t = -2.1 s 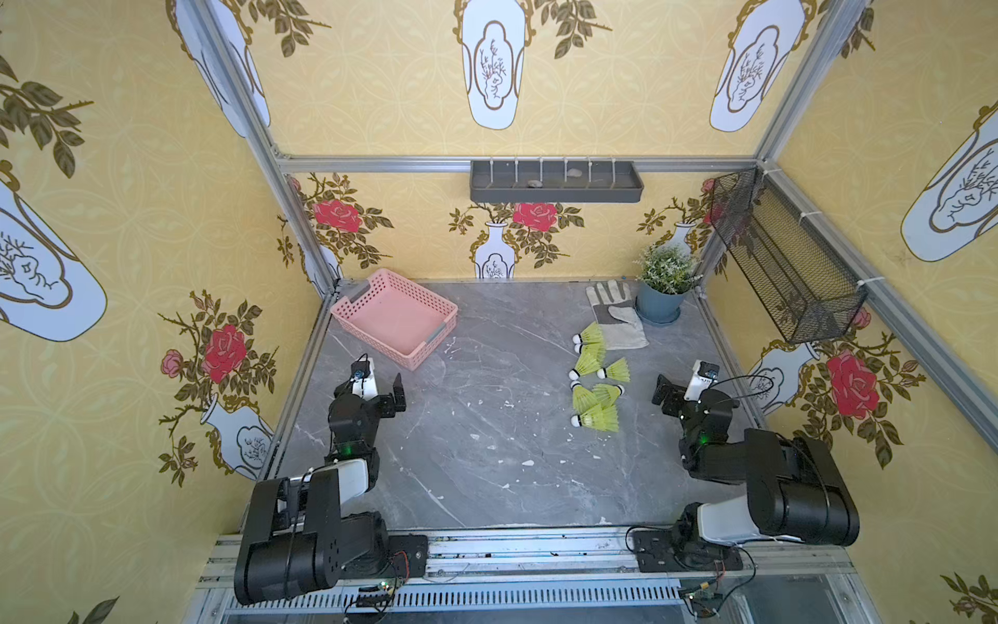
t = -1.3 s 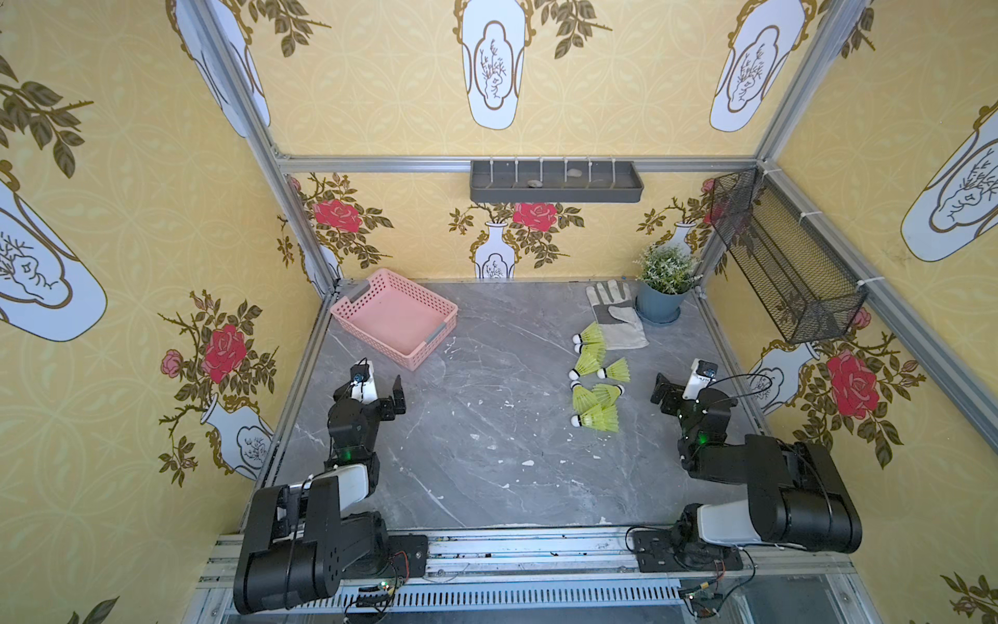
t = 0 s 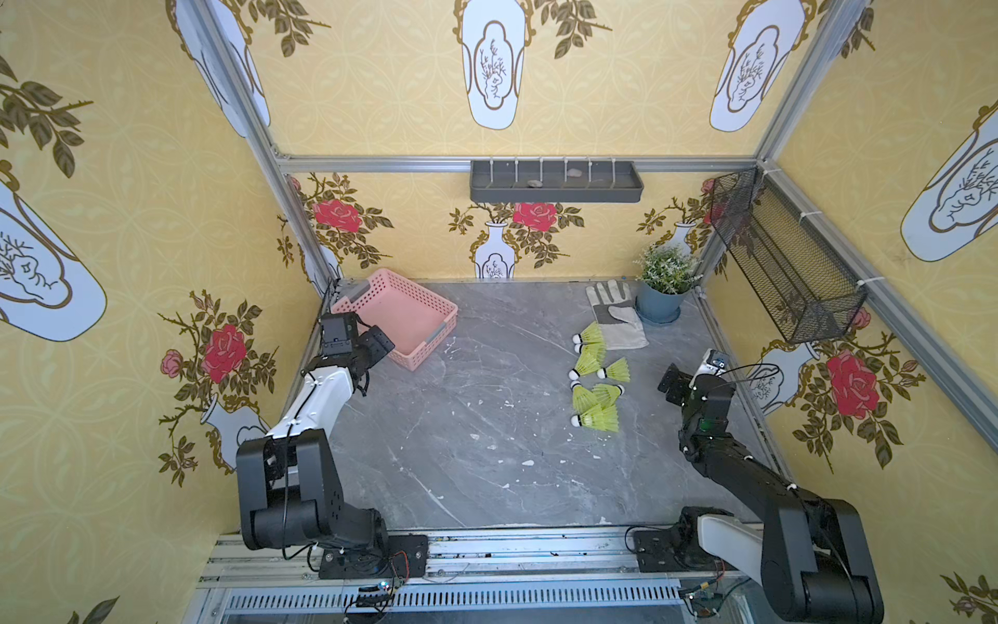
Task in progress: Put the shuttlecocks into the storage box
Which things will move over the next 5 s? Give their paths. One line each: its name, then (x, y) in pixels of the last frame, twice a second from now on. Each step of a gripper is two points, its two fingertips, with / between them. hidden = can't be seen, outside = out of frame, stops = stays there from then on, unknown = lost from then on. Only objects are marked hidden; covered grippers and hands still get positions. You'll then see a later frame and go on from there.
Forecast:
pink perforated storage basket: (395, 317) (396, 317) (404, 320) (412, 322) (437, 338) (474, 366) (492, 386) (500, 388) stops
left gripper: (376, 328)/(391, 345) (375, 326)/(388, 343) (378, 327)/(389, 342) (381, 327)/(390, 340) (398, 339)/(405, 353) (429, 365)/(434, 381) (446, 388)/(451, 402) (458, 391)/(462, 402) (449, 378)/(452, 390) (433, 366)/(433, 381) (430, 368)/(430, 384)
right gripper: (672, 365)/(660, 388) (672, 365)/(659, 388) (669, 365)/(656, 388) (666, 365)/(654, 388) (663, 365)/(653, 388) (661, 363)/(650, 386) (659, 361)/(648, 385) (657, 359)/(647, 384) (644, 357)/(637, 378) (630, 359)/(625, 374) (627, 374)/(624, 388)

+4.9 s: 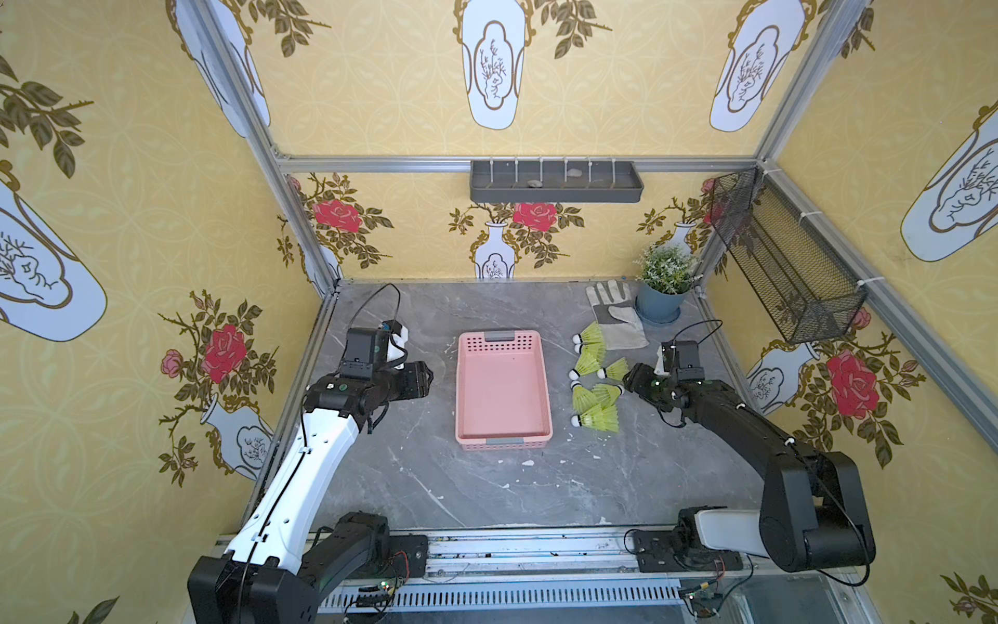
yellow shuttlecock: (607, 393) (607, 393) (602, 385) (598, 378) (597, 374) (597, 371) (596, 367) (568, 360) (540, 366) (530, 369) (529, 370)
yellow shuttlecock: (589, 337) (589, 337) (589, 336) (588, 334) (588, 334) (586, 329) (582, 321) (572, 315) stops
left gripper: (430, 368)/(430, 384) (429, 368)/(429, 384) (428, 368)/(428, 384) (426, 368)/(426, 384) (426, 368)/(426, 384) (426, 368)/(426, 384) (429, 367)/(429, 382) (474, 346)/(472, 356) (512, 355)/(510, 363) (525, 367)/(523, 374) (527, 370)/(524, 376)
right gripper: (628, 371)/(625, 385) (622, 387)/(618, 401) (605, 379)/(601, 393) (599, 375)/(597, 390) (597, 374)/(596, 390) (599, 374)/(599, 390) (596, 374)/(599, 388) (572, 370)/(571, 378) (546, 378)/(543, 384) (536, 380)/(533, 388) (535, 382)/(530, 390)

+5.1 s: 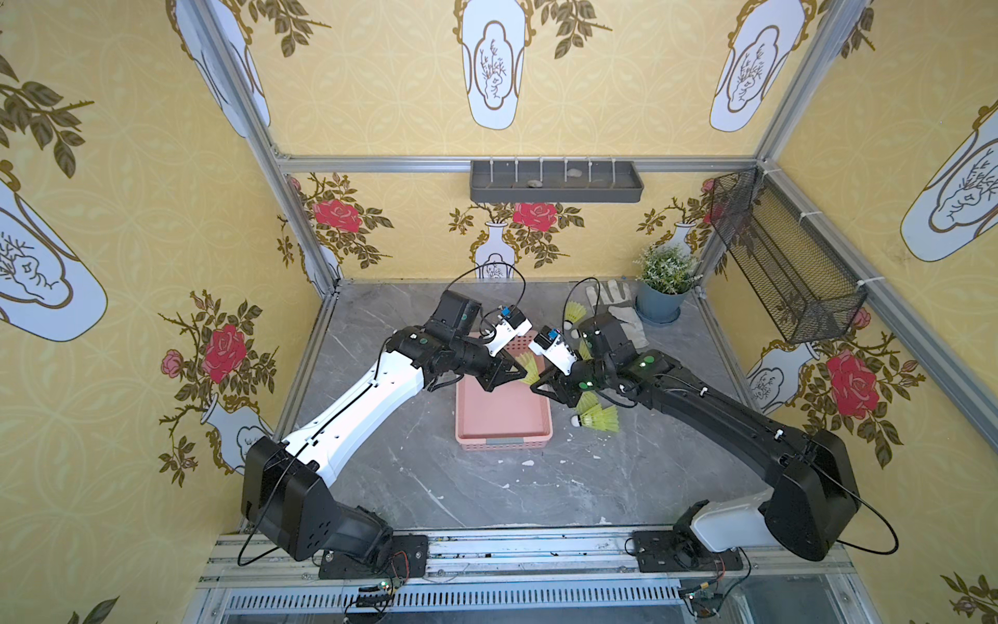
yellow shuttlecock: (529, 370) (518, 359) (513, 359) (508, 359) (513, 358) stops
left gripper: (527, 370)/(524, 376) (516, 356)/(511, 363) (512, 354)/(508, 363) (508, 353)/(505, 362) (513, 349)/(510, 358) (518, 349)/(513, 358) (521, 348)/(515, 357) (521, 338)/(515, 352) (499, 340)/(493, 355) (461, 349)/(458, 367) (449, 356)/(445, 375)
right gripper: (535, 382)/(530, 390) (554, 371)/(555, 384) (565, 367)/(569, 384) (577, 362)/(583, 384) (577, 362)/(583, 384) (577, 362)/(583, 384) (577, 363)/(582, 385) (578, 362)/(583, 383) (580, 348)/(583, 368) (583, 328)/(582, 343) (578, 320)/(576, 334)

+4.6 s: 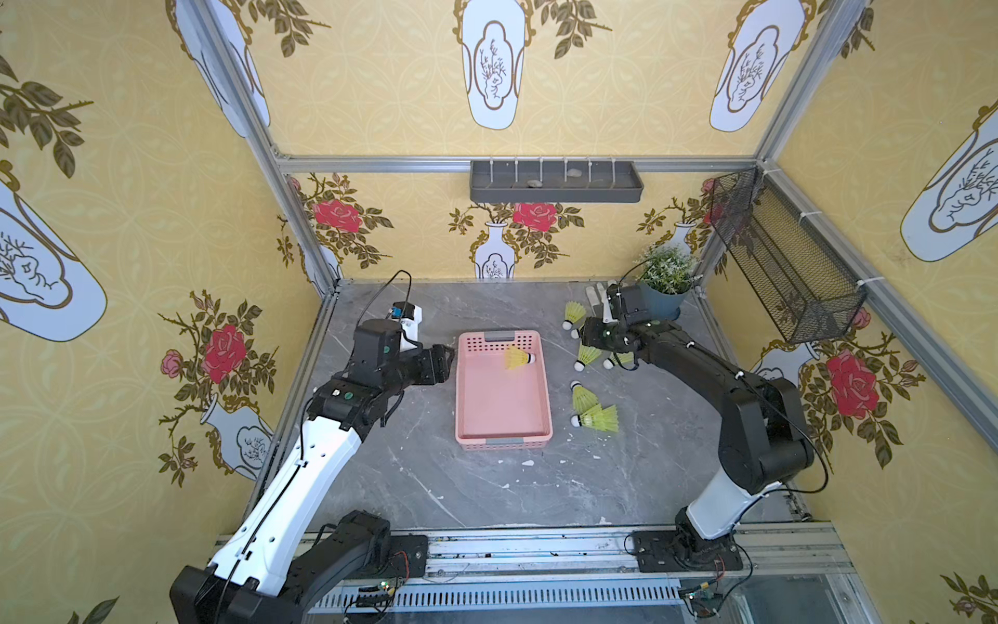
yellow shuttlecock: (574, 315) hidden hidden hidden hidden hidden (556, 312) (531, 337) (517, 358) (513, 366) (510, 373)
left gripper: (454, 351)/(451, 370) (447, 357)/(444, 377) (441, 363)/(437, 384) (437, 367)/(434, 388) (437, 367)/(434, 388) (439, 367)/(435, 388) (457, 359)/(453, 375) (482, 350)/(479, 360) (493, 357)/(490, 365) (499, 366)/(496, 373) (505, 373)/(501, 379)
right gripper: (583, 324)/(582, 339) (577, 319)/(574, 333) (570, 314)/(567, 327) (565, 310)/(562, 323) (563, 310)/(560, 322) (564, 311)/(561, 321) (556, 319)/(553, 326) (535, 347)/(532, 353) (524, 369)/(520, 375) (520, 378)/(516, 385) (520, 383)/(515, 392)

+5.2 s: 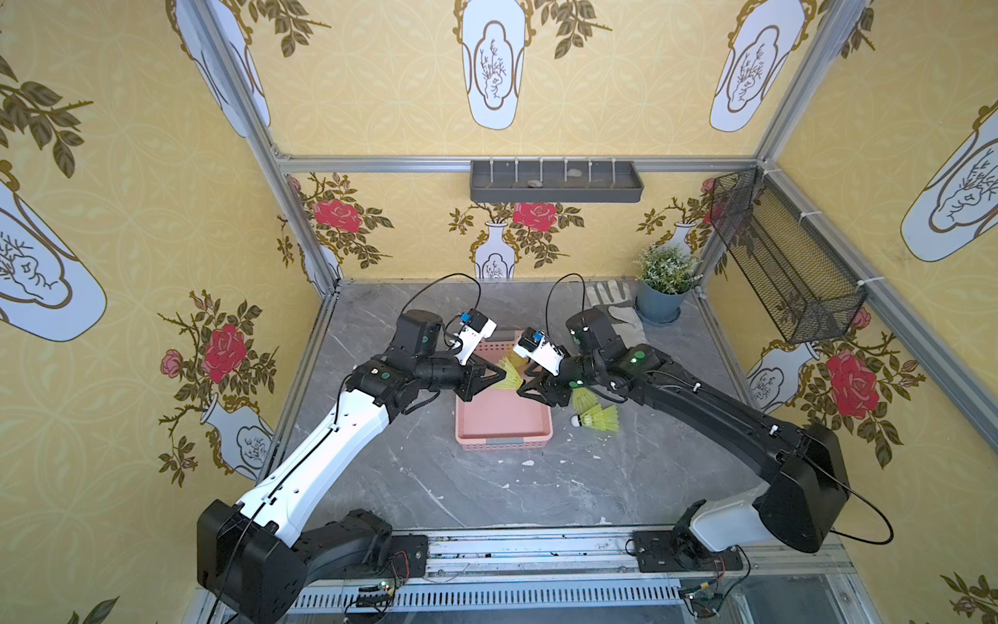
yellow shuttlecock: (510, 374) (497, 359) stops
left gripper: (507, 373)/(502, 379) (493, 356)/(488, 363) (493, 354)/(490, 363) (491, 353)/(490, 363) (490, 353)/(488, 363) (493, 349)/(490, 360) (493, 349)/(490, 360) (489, 346)/(485, 357) (494, 344)/(487, 357) (495, 337)/(488, 351) (482, 327)/(478, 342)
right gripper: (524, 379)/(518, 393) (547, 362)/(554, 378) (577, 357)/(582, 381) (585, 363)/(589, 387) (585, 365)/(589, 388) (583, 367)/(588, 390) (580, 367)/(585, 390) (576, 368)/(581, 392) (575, 369)/(580, 392) (575, 369)/(580, 392) (589, 367)/(591, 390)

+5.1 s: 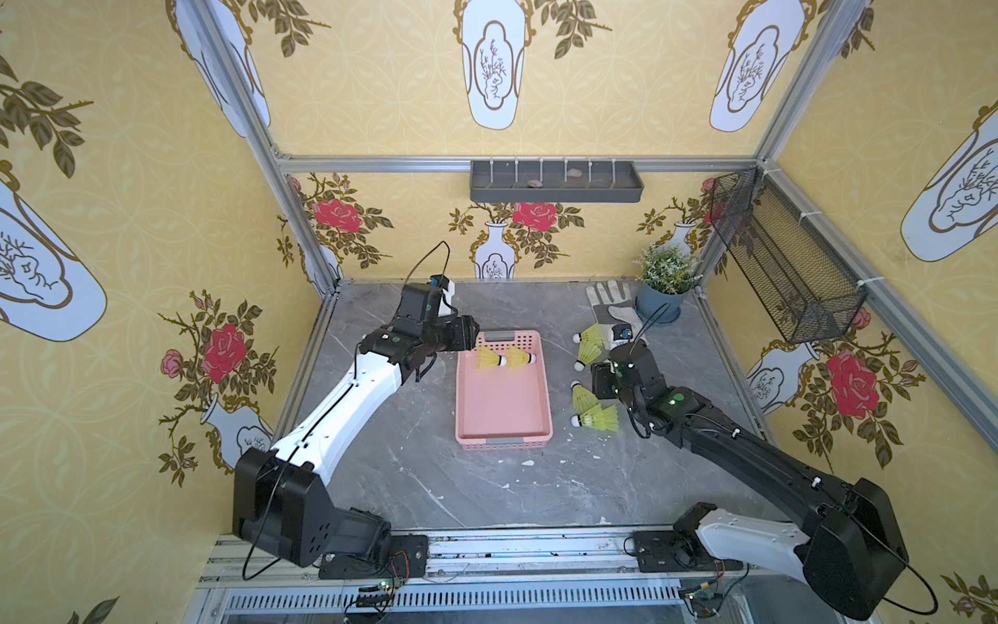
yellow shuttlecock: (588, 354) (588, 354) (588, 354) hidden hidden hidden (547, 339) (522, 361) (516, 368) stops
left gripper: (479, 324)/(476, 340) (457, 356)/(454, 374) (446, 373)/(441, 395) (444, 371)/(440, 393) (443, 371)/(438, 393) (451, 370)/(446, 390) (477, 366)/(473, 377) (509, 361)/(507, 369) (512, 368)/(509, 376) stops
right gripper: (593, 367)/(594, 390) (596, 367)/(594, 387) (588, 354)/(583, 370) (580, 351)/(575, 365) (575, 351)/(571, 365) (568, 352)/(565, 363) (551, 350)/(548, 357) (525, 372)/(520, 378) (519, 382)/(513, 388) (516, 385)/(510, 391) (522, 379)/(515, 392)

